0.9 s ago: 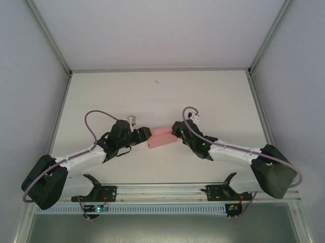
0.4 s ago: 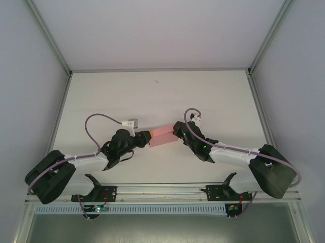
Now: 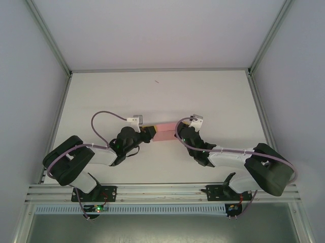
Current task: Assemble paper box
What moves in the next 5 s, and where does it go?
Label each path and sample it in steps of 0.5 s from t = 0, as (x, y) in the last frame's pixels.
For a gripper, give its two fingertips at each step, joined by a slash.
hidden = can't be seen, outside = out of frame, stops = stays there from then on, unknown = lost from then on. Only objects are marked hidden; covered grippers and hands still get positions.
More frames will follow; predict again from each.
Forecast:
robot's left gripper: (153, 129)/(156, 129) (154, 129)/(157, 129) (151, 128)/(158, 128) (139, 123)/(156, 125) (112, 116)/(132, 114) (99, 124)/(119, 121) (97, 127)/(117, 123) (93, 129)/(113, 124) (91, 126)/(110, 119) (82, 124)/(100, 118) (94, 116)/(111, 114)
robot's right gripper: (181, 124)/(182, 124) (181, 121)/(181, 121) (178, 118)/(178, 118) (171, 115)/(181, 115) (164, 123)/(173, 106) (166, 136)/(161, 118) (167, 130)/(165, 123) (166, 127)/(166, 119) (172, 120)/(186, 104) (211, 117)/(230, 115) (210, 113)/(227, 112)

